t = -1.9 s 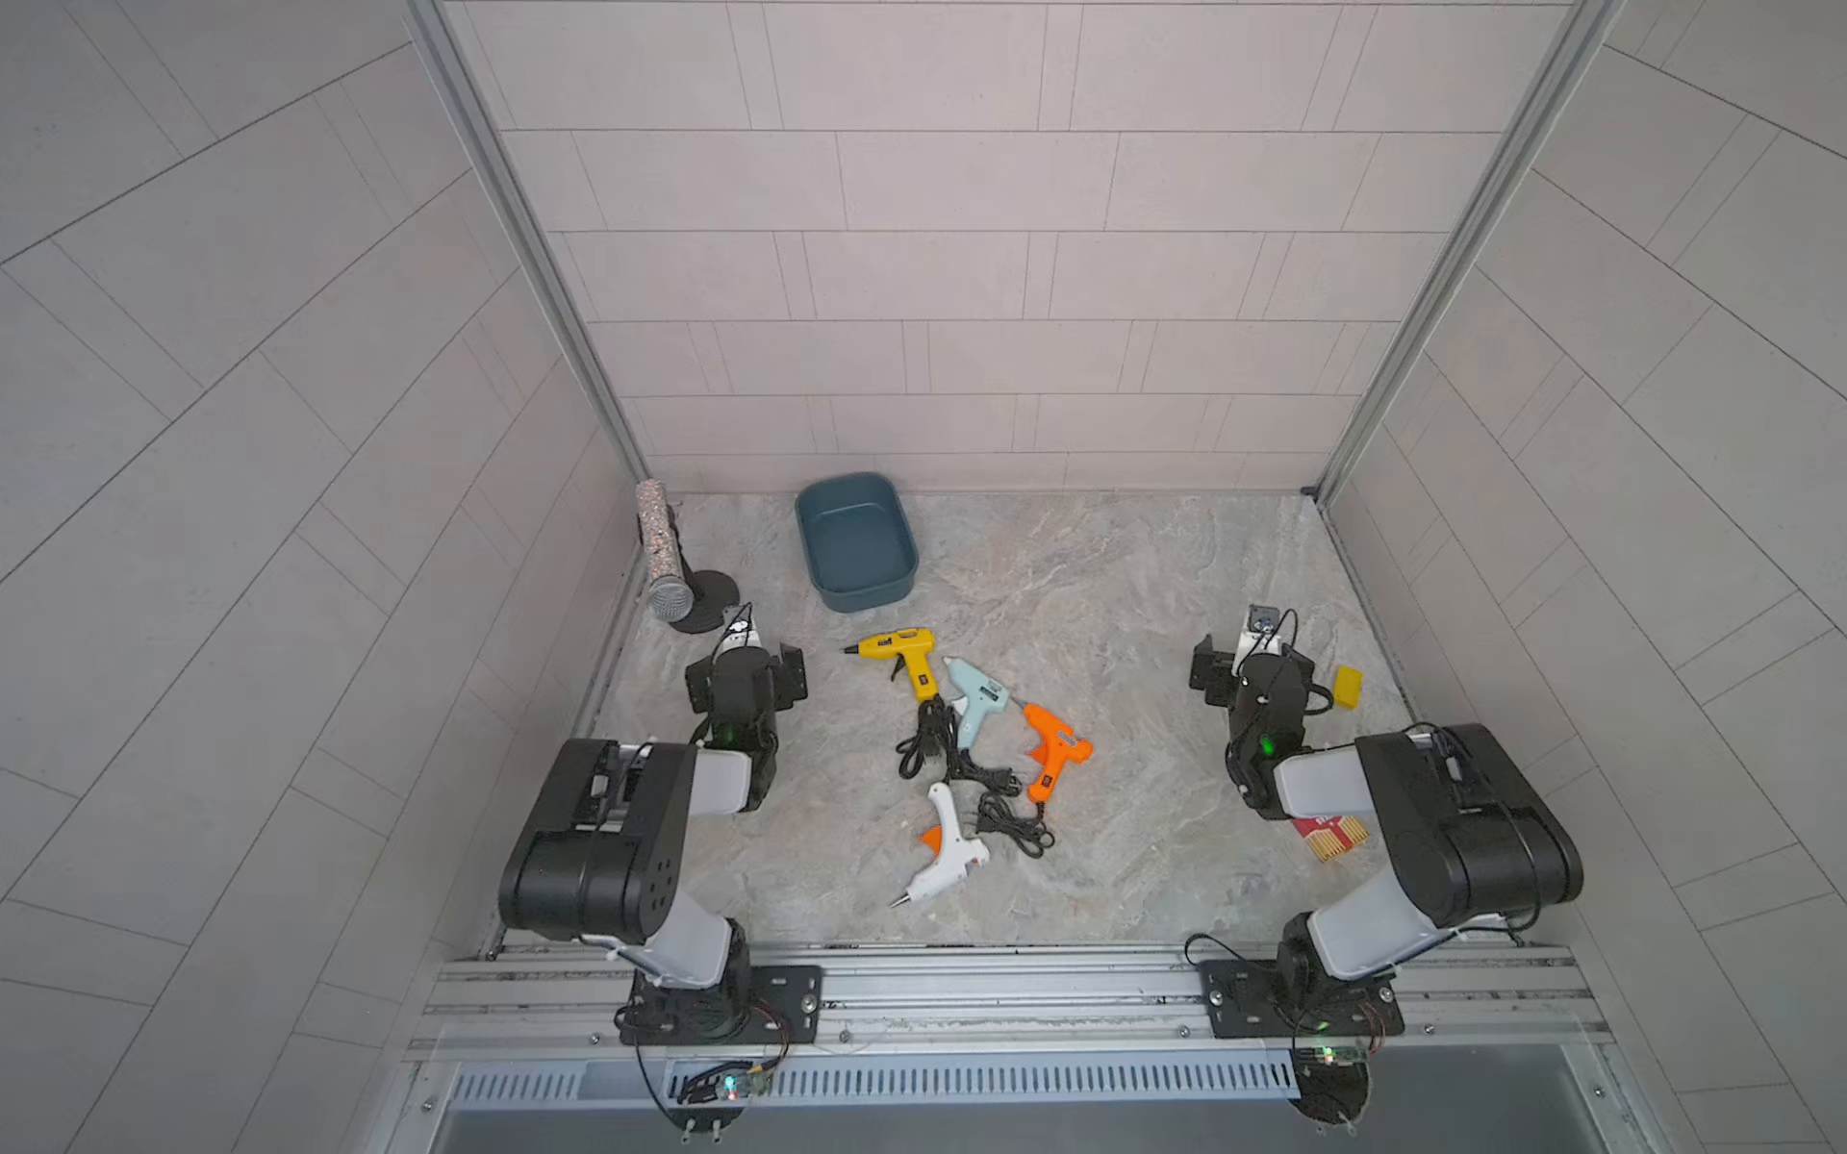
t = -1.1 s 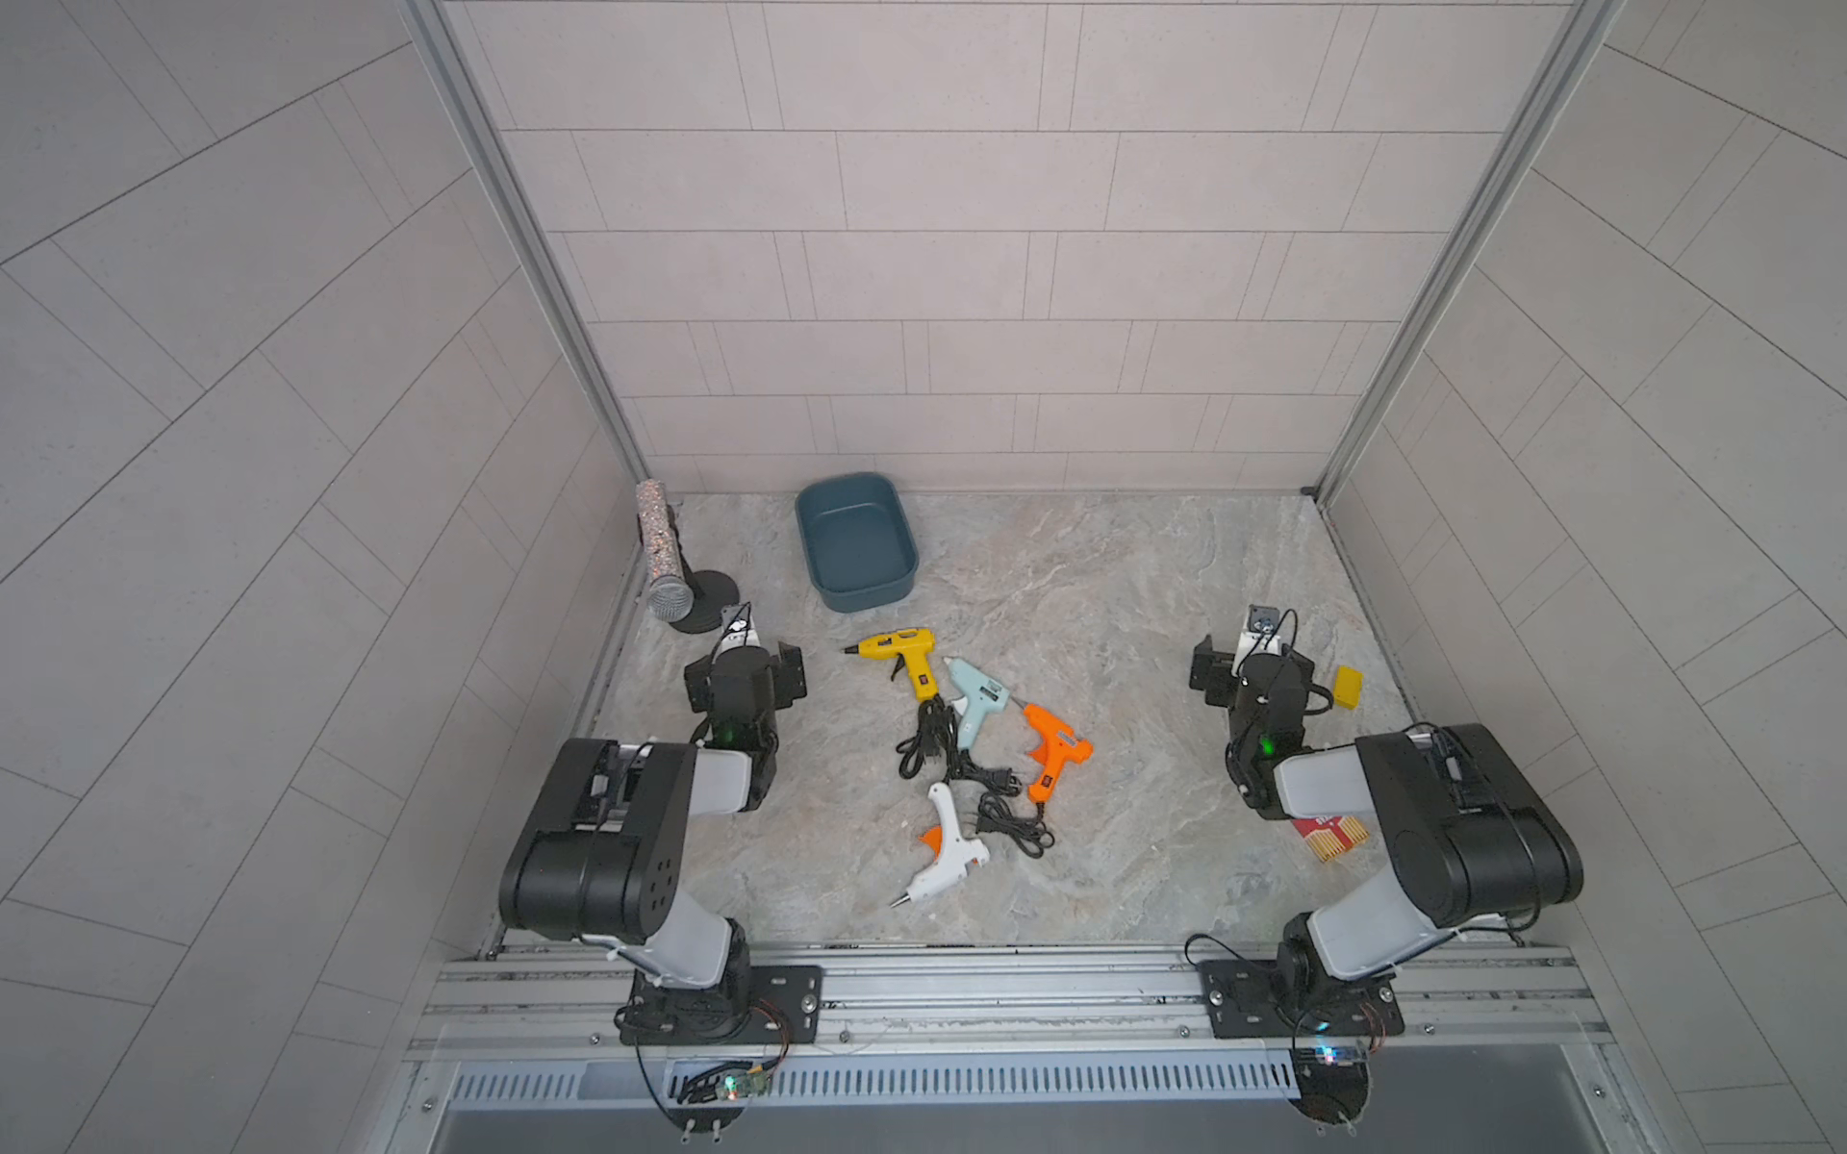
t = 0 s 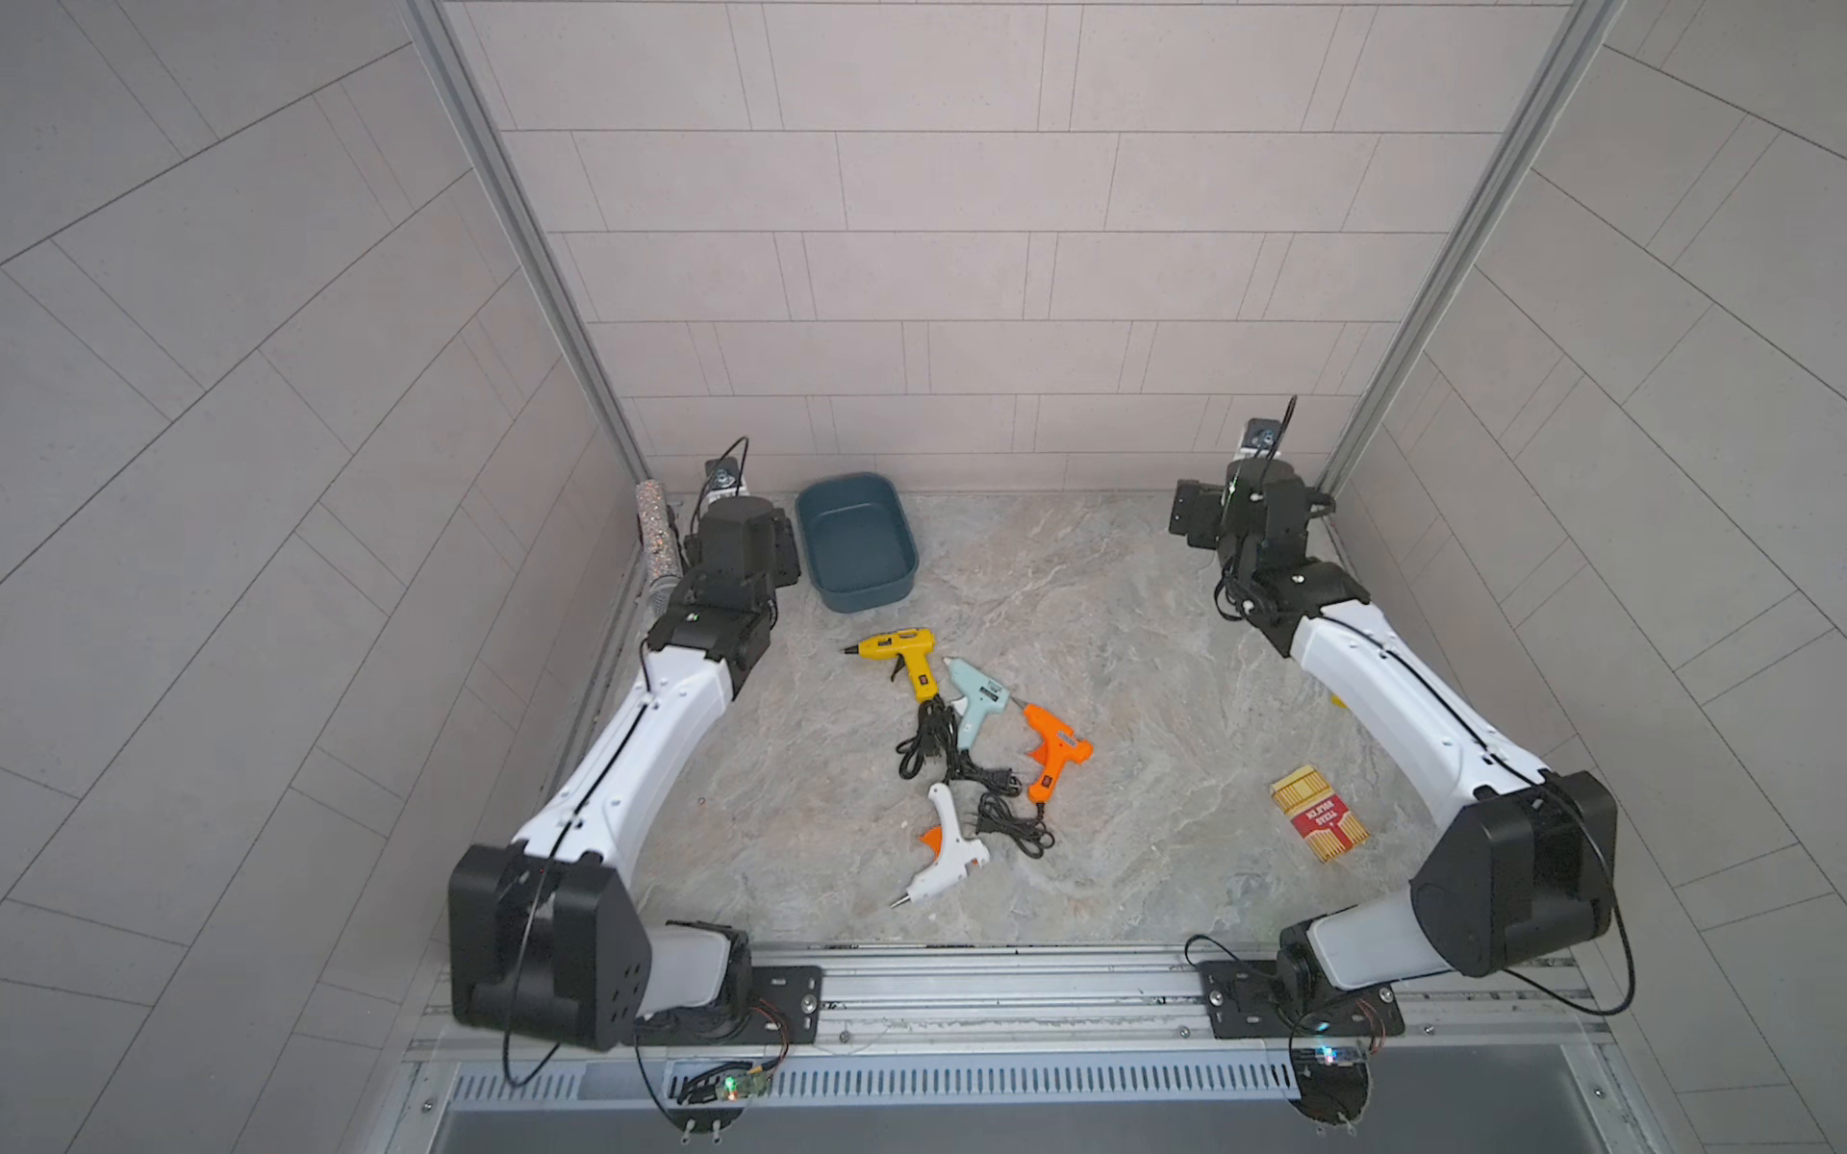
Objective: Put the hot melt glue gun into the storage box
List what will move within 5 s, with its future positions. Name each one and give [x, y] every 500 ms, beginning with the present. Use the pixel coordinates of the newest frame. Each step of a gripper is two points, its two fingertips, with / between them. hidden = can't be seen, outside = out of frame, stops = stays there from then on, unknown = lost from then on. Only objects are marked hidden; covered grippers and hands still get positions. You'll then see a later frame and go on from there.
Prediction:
dark teal storage box: [857, 542] [857, 542] [857, 542] [887, 547] [918, 551] [981, 565] [1020, 581] stops
left gripper: [710, 557]/[794, 554] [808, 557]/[846, 560] [817, 568]/[843, 565] [844, 580]/[864, 576] [872, 591]/[886, 586] [945, 615]/[958, 607] [992, 637]/[1004, 628] [956, 621]/[983, 623] [833, 601]/[885, 624] [734, 640]/[792, 670] [729, 653]/[790, 682]
right gripper: [1177, 516]/[1270, 531] [1137, 583]/[1140, 629] [1137, 600]/[1140, 649] [1143, 604]/[1146, 655] [1149, 609]/[1151, 661] [1158, 612]/[1162, 666] [1164, 617]/[1170, 673] [1138, 643]/[1149, 699] [1069, 687]/[1090, 732] [1023, 706]/[1052, 738] [1023, 717]/[1053, 737]

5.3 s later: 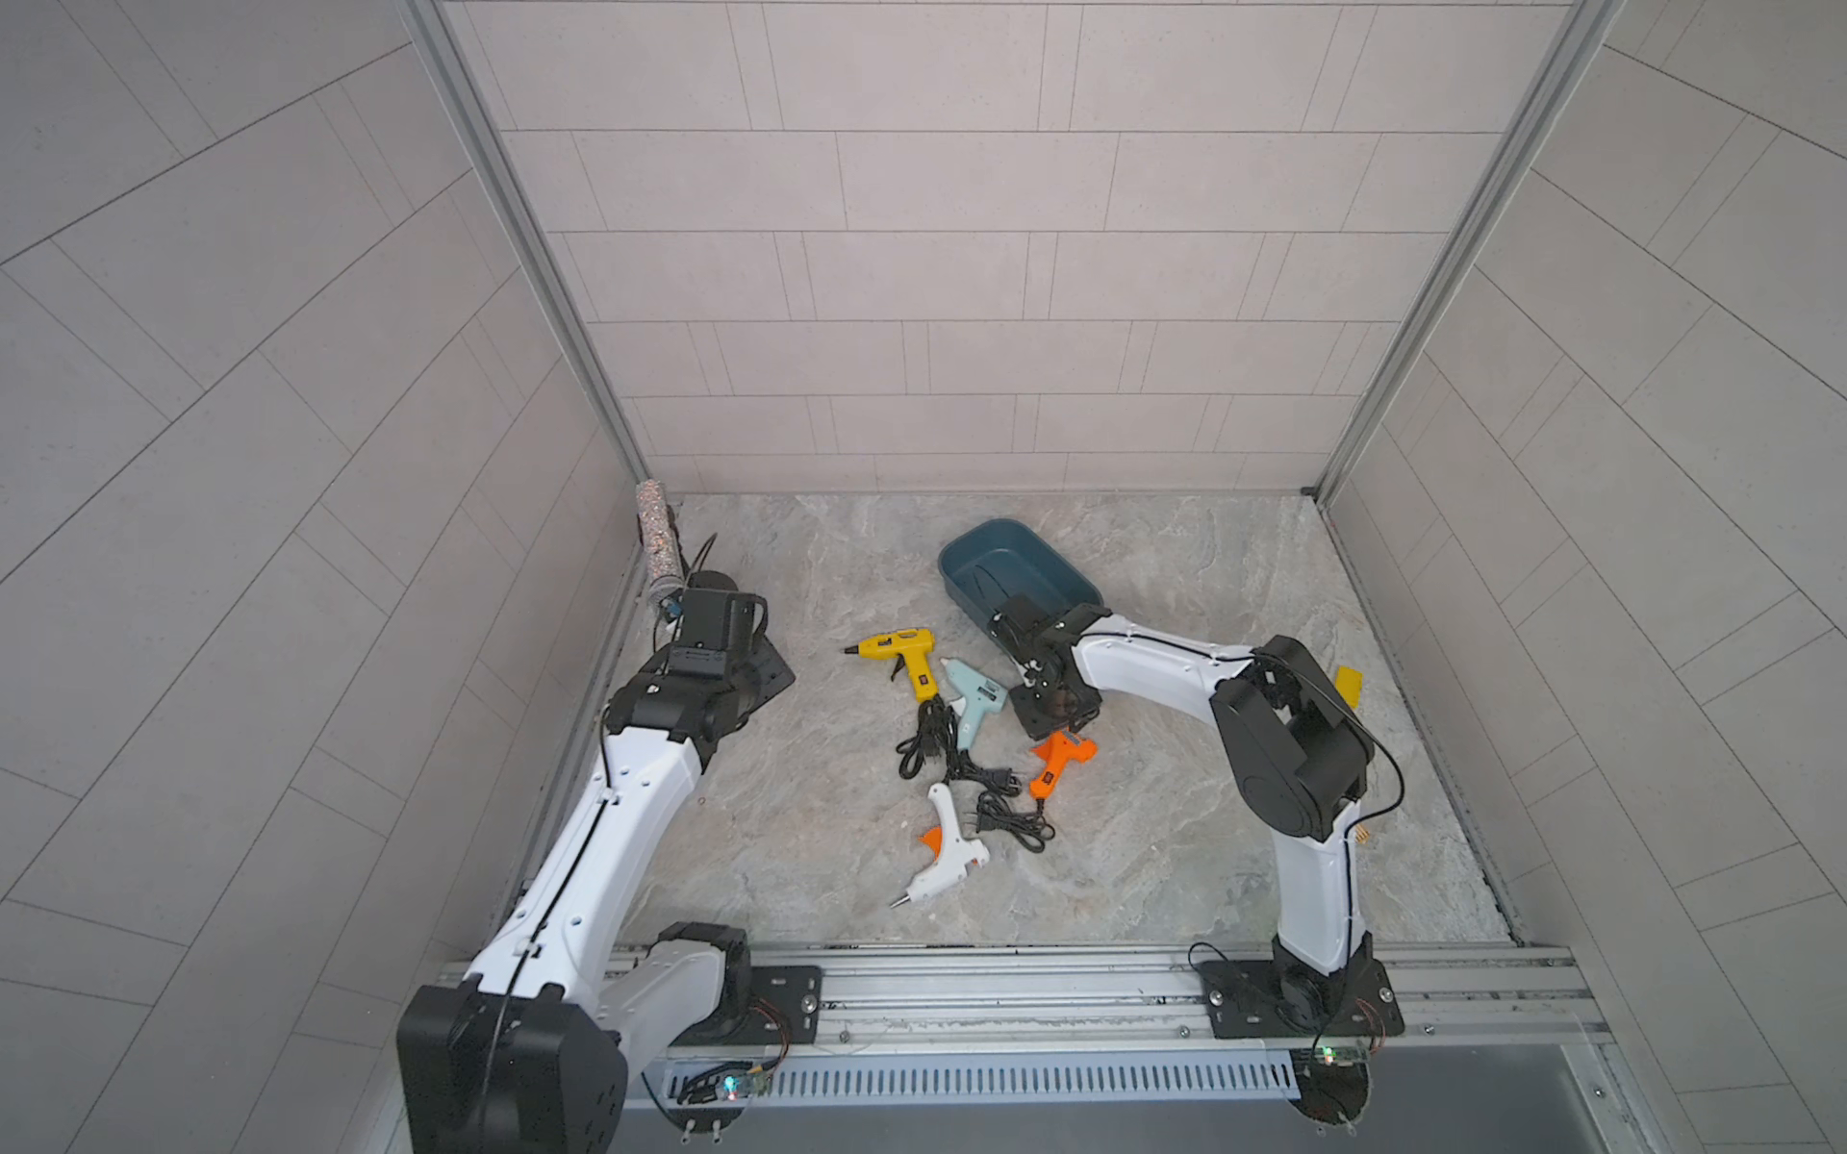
orange glue gun: [1056, 747] [1094, 724] [1082, 606] [1066, 591] [1050, 577] [1047, 600] [1045, 620] stops
left gripper: [727, 655]/[788, 684] [724, 655]/[785, 684] [721, 658]/[782, 687] [714, 664]/[775, 692] [707, 669]/[768, 698] [707, 669]/[768, 698] [708, 669]/[769, 698] [748, 678]/[794, 714] [843, 701]/[851, 753] [909, 779]/[903, 834] [900, 811]/[952, 819]
right gripper: [1033, 724]/[1056, 730] [1088, 701]/[1111, 704] [1100, 586]/[1117, 597] [1084, 577]/[1101, 593] [1068, 568]/[1085, 589] [1062, 592]/[1080, 612] [1059, 606]/[1081, 630] [1060, 627]/[1083, 659] [1062, 681]/[1071, 721] [1094, 710]/[1102, 762] [1100, 704]/[1111, 759]

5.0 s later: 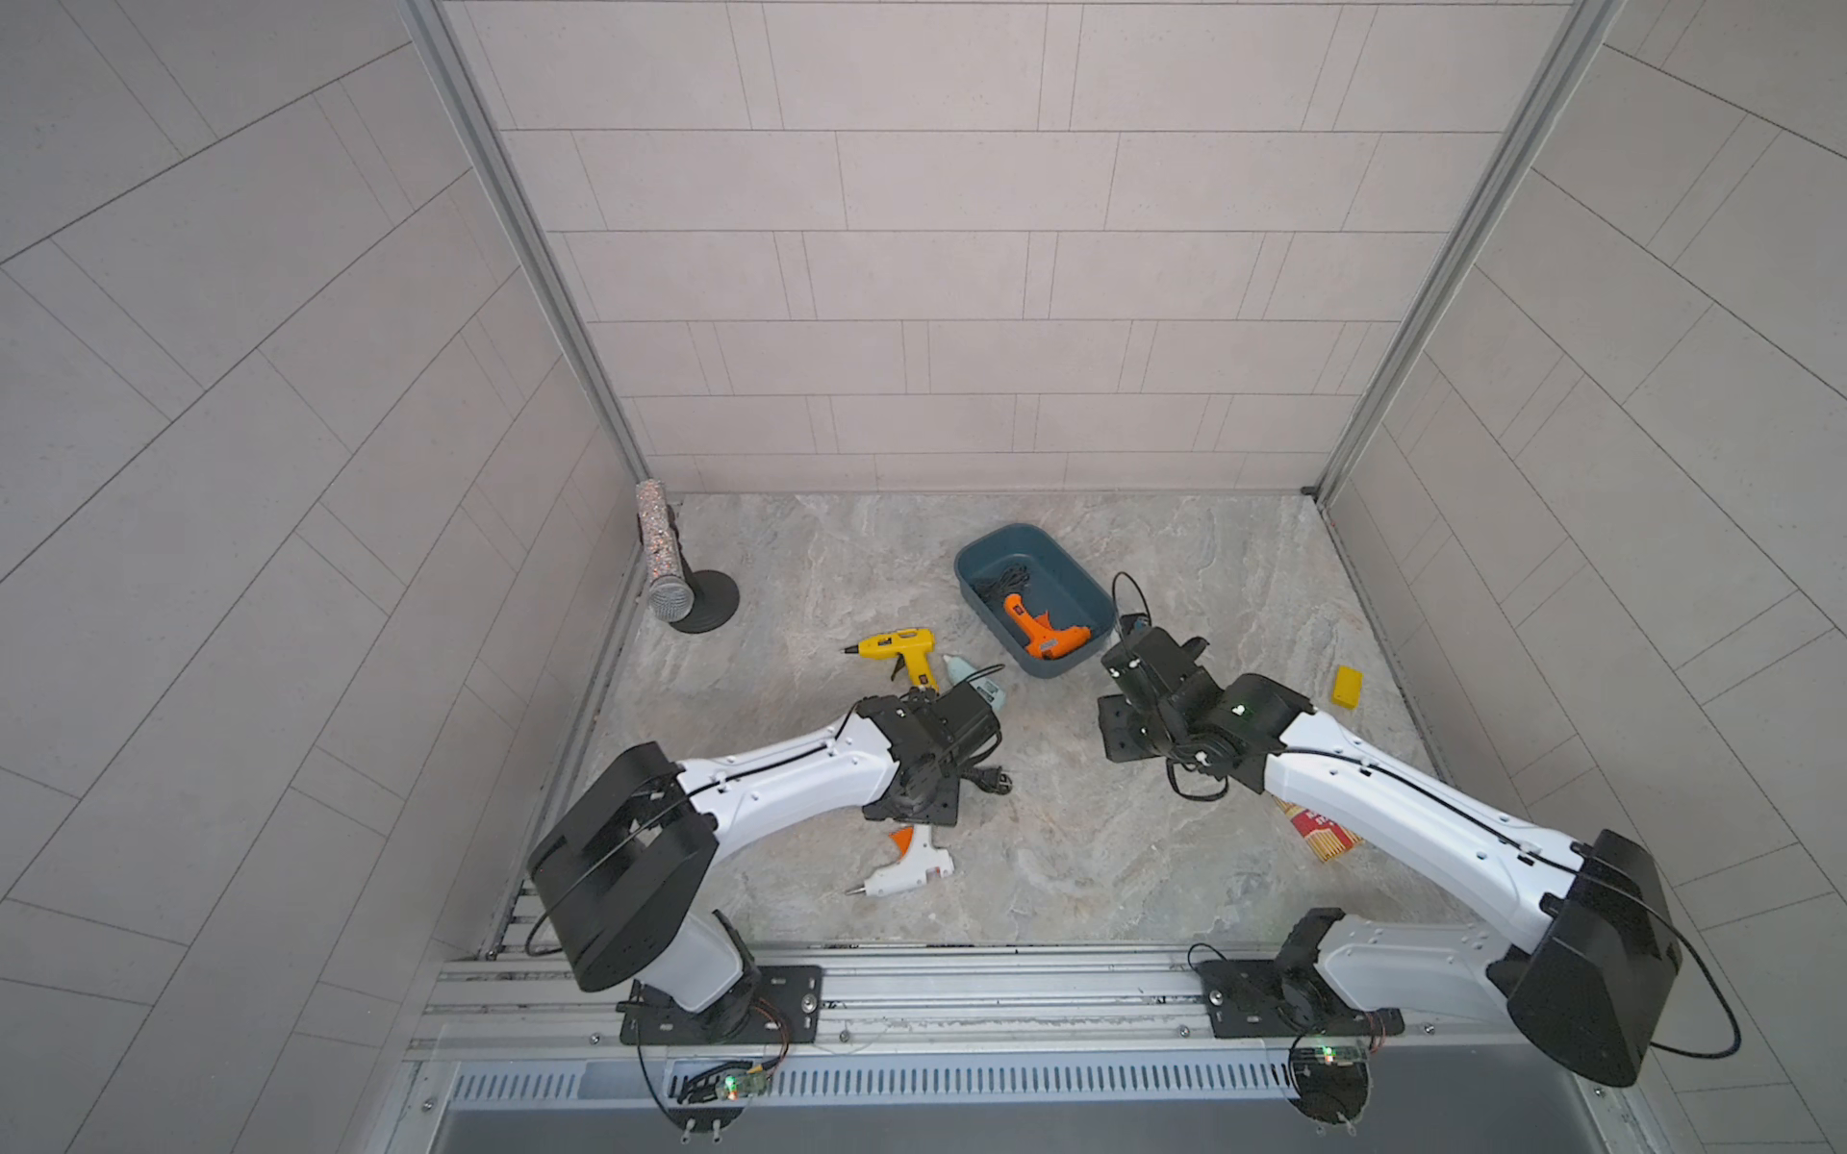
white glue gun: [912, 851] [903, 848] [892, 805] [902, 720] [912, 636] [918, 563] [906, 537] [900, 522] [892, 522] [904, 522] [954, 529]
left gripper: [900, 811]/[952, 819] [903, 828]/[929, 831] [897, 785]/[921, 790] [907, 696]/[918, 707] [916, 608]/[916, 624] [921, 531]/[912, 551] [906, 502]/[897, 522] [897, 490]/[889, 511] [880, 490]/[874, 514] [913, 557]/[905, 578] [913, 597]/[900, 631]
right gripper: [1100, 704]/[1111, 759] [1114, 707]/[1126, 762] [1091, 695]/[1114, 730] [1042, 662]/[1050, 702] [994, 629]/[986, 674] [953, 596]/[930, 645] [941, 563]/[906, 612] [926, 534]/[892, 577] [915, 525]/[892, 554] [927, 521]/[921, 552] [977, 525]/[981, 553]

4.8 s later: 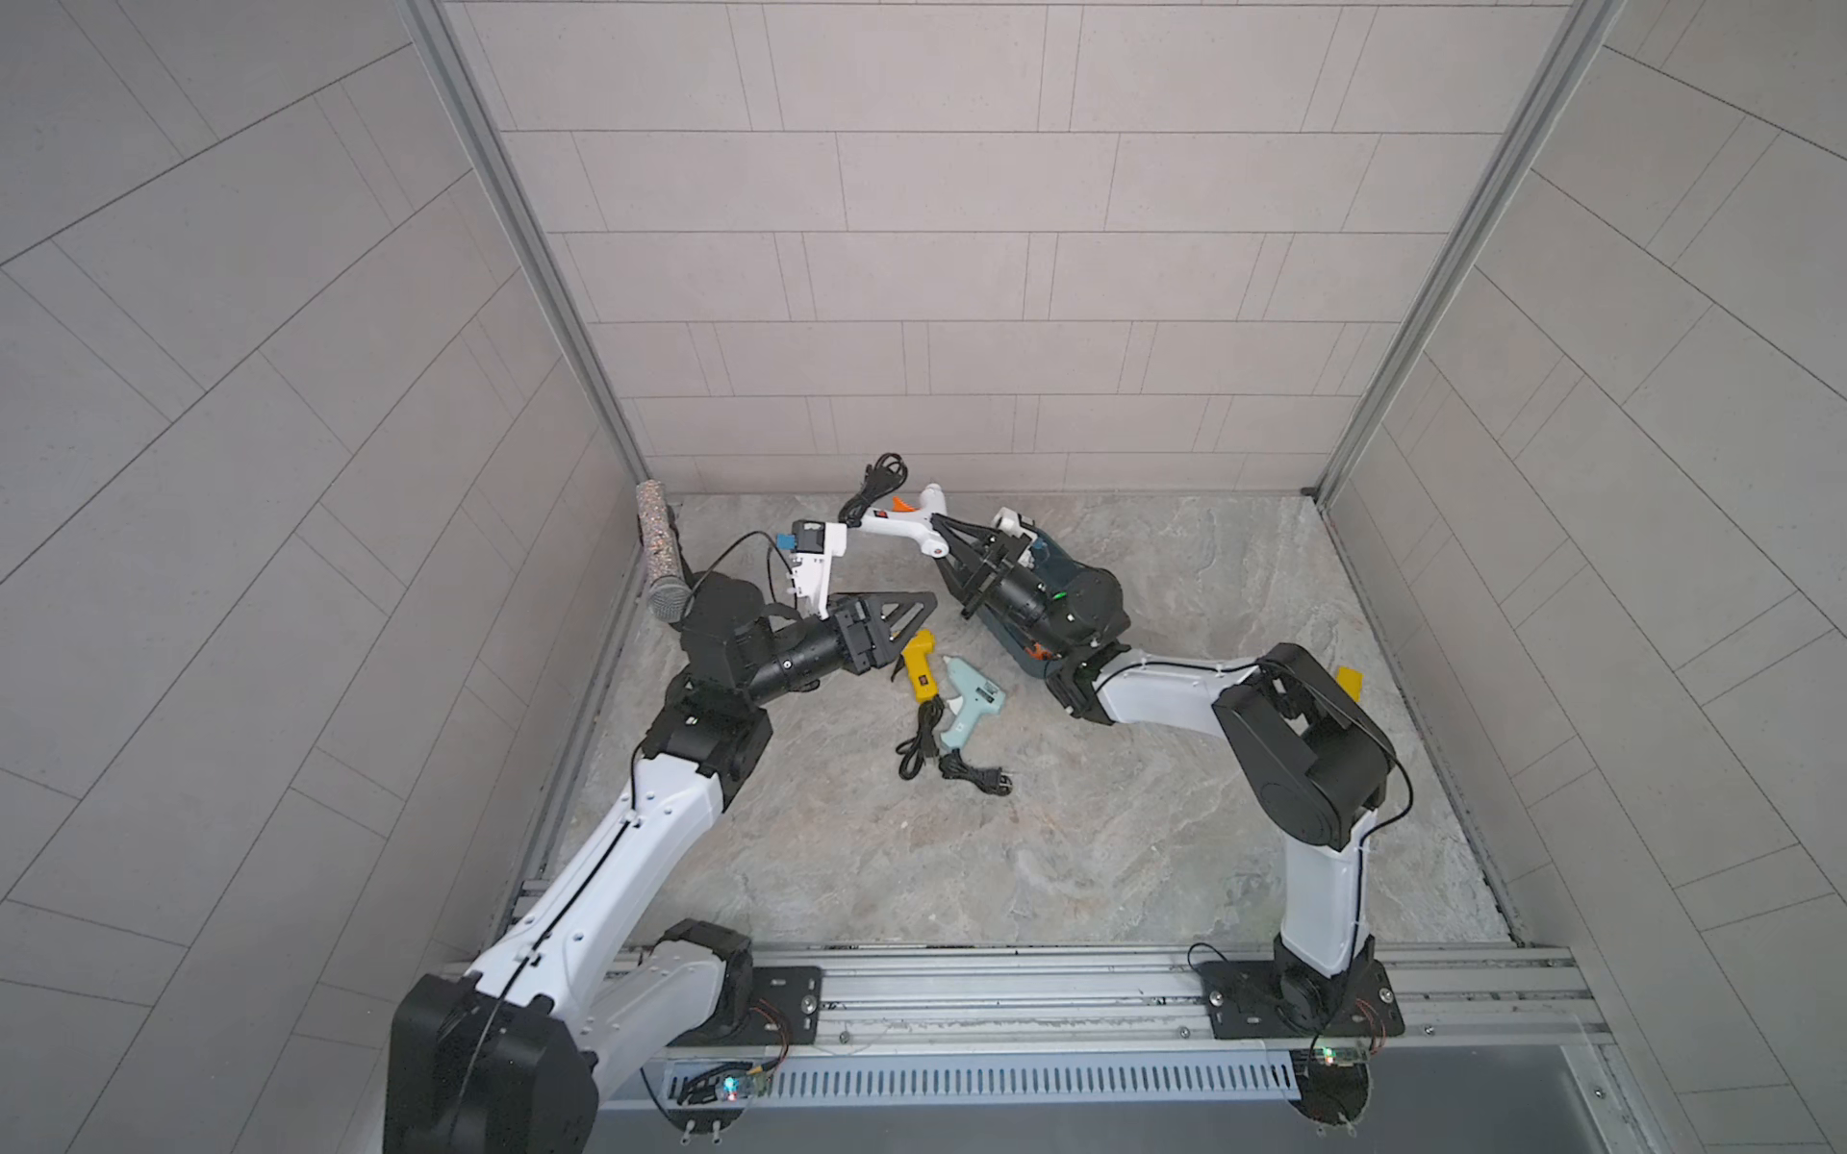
white glue gun: [912, 522] [1017, 538] [1050, 600] [1073, 536] [1082, 528] [1062, 554] [1071, 600] [1074, 614] [1079, 632] stops
left gripper: [932, 597]/[923, 617] [884, 597]/[864, 653] [866, 609]/[849, 669] [861, 614]/[843, 677] [860, 617]/[843, 681] [860, 626]/[843, 687] [863, 626]/[843, 687] [863, 626]/[843, 687] [866, 623]/[846, 684] [874, 638]/[857, 690] [902, 650]/[906, 700]
right gripper: [935, 519]/[938, 551] [1040, 533]/[1046, 556] [1071, 591]/[1076, 612] [1086, 533]/[1089, 556] [1088, 525]/[1094, 548] [1062, 554]/[1071, 574] [1068, 597]/[1079, 614] [1074, 609]/[1085, 629] [1094, 600]/[1114, 640] [1126, 586]/[1149, 629] [1146, 637]/[1138, 685]

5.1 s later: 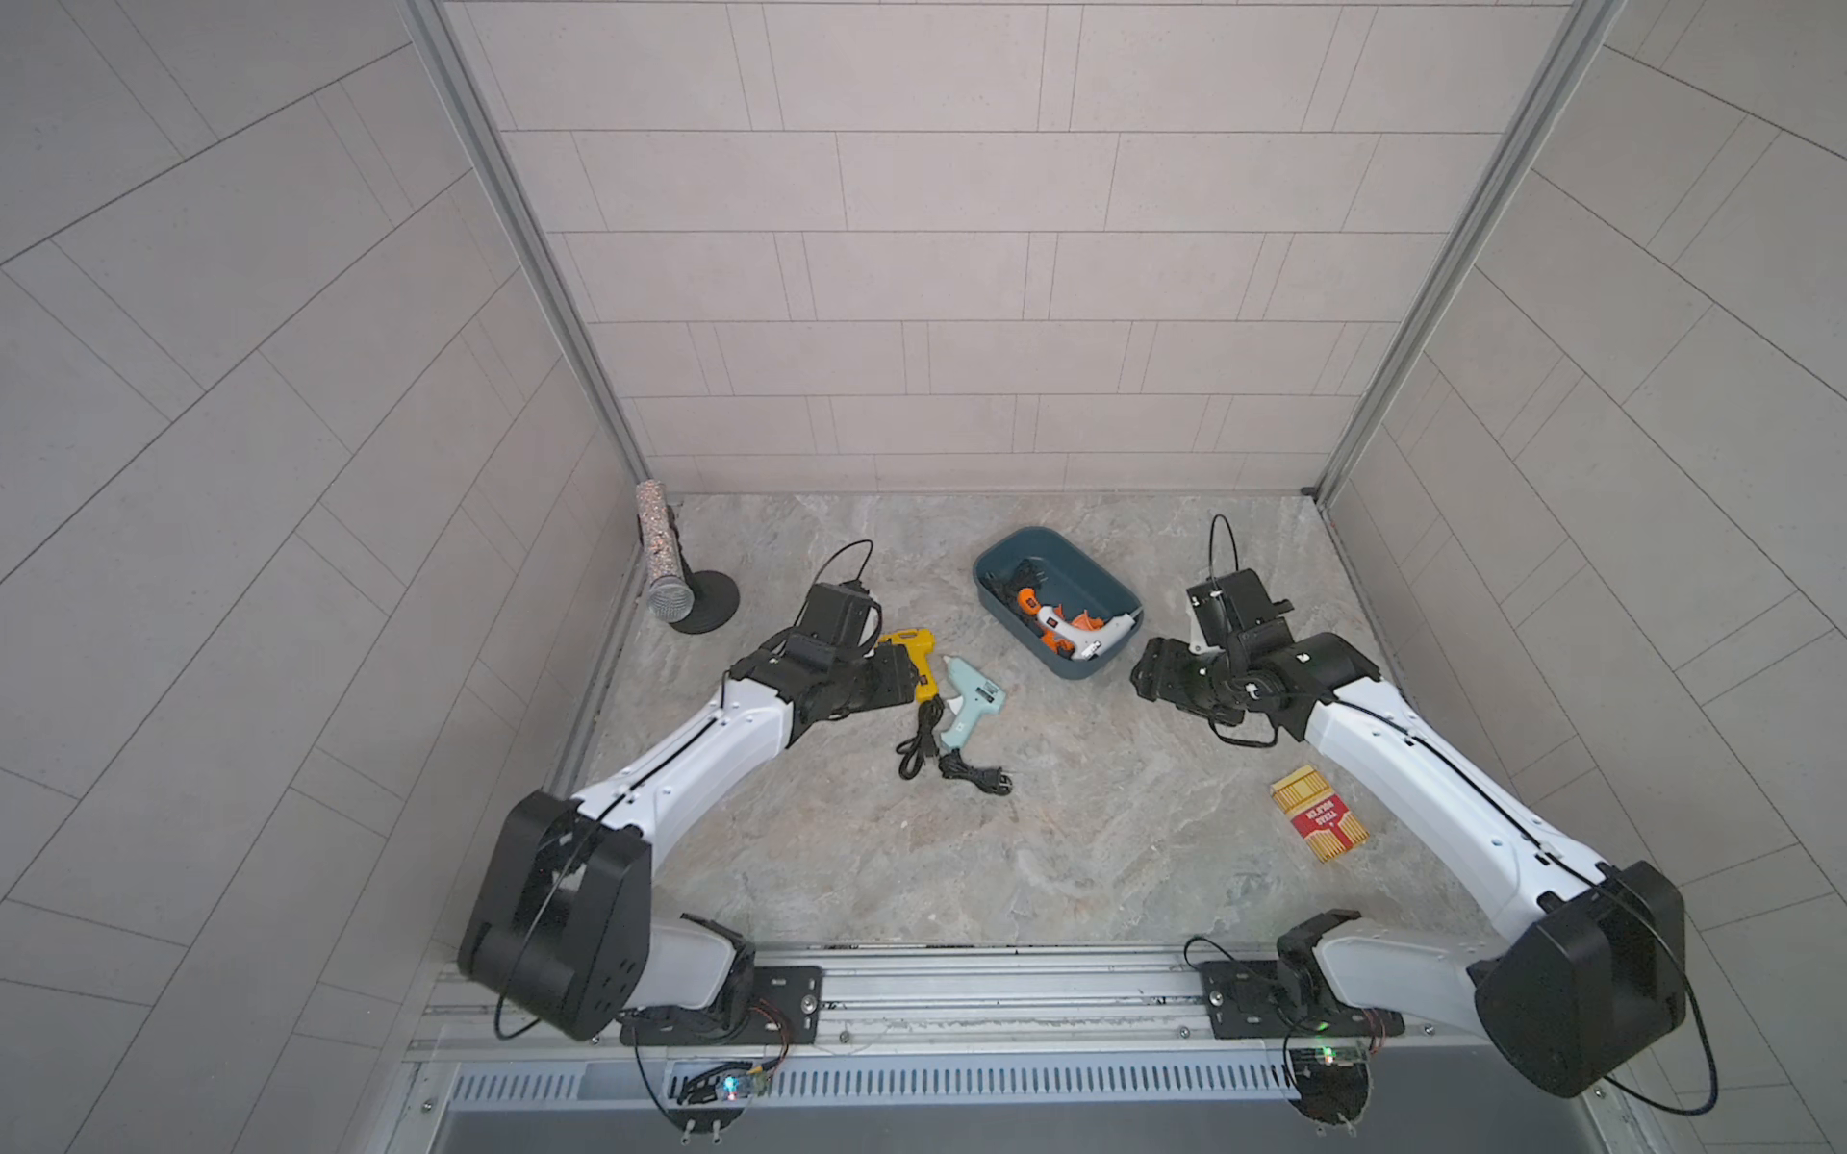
yellow glue gun: [903, 658] [903, 658] [903, 658] [906, 658] [912, 655] [915, 654] [933, 678] [951, 691] [957, 694] [976, 669] [1044, 553]
left gripper: [906, 652]/[912, 701] [897, 665]/[947, 660] [899, 679]/[950, 677] [910, 685]/[949, 685] [913, 684]/[936, 686] [902, 683]/[924, 689] [909, 703]/[929, 715] [922, 713]/[942, 725] [927, 714]/[950, 727] [928, 703]/[957, 727] [921, 658]/[906, 725]
right gripper: [1149, 643]/[1137, 692] [1158, 653]/[1147, 705] [1167, 658]/[1155, 710] [1173, 661]/[1161, 713] [1172, 658]/[1161, 710] [1149, 646]/[1138, 698] [1062, 623]/[1054, 671] [985, 641]/[984, 672] [967, 667]/[984, 694] [980, 653]/[994, 671] [1055, 542]/[1066, 565]

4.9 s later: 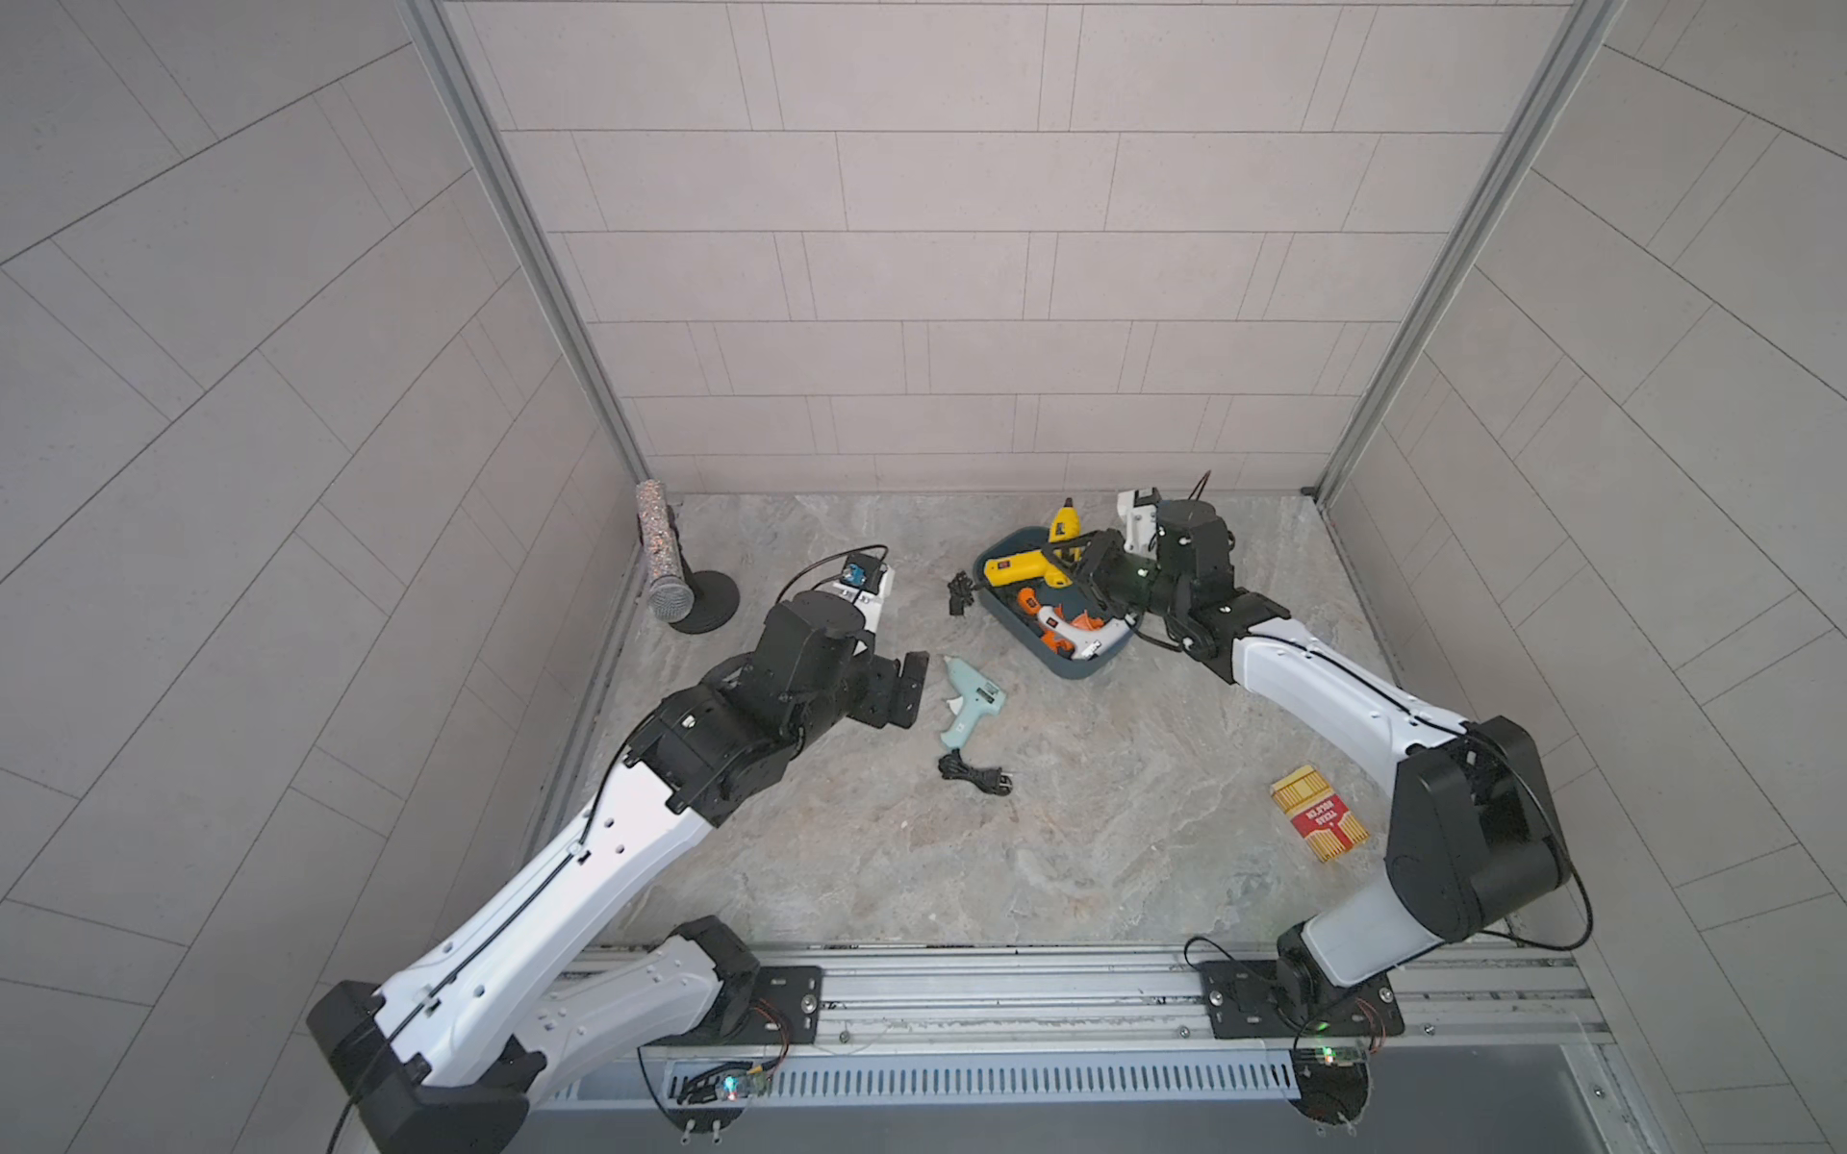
yellow glue gun: [1039, 557] [1079, 525] [1089, 539] [1068, 575] [1070, 593] [1076, 597] [1074, 598] stops
right gripper: [1050, 545]/[1062, 568] [1082, 519]/[1094, 542] [1088, 534]/[1097, 556] [1065, 572]/[1077, 592] [1067, 588]/[1079, 608] [1069, 584]/[1086, 613] [1070, 593]/[1086, 623] [1053, 610]/[1067, 633] stops

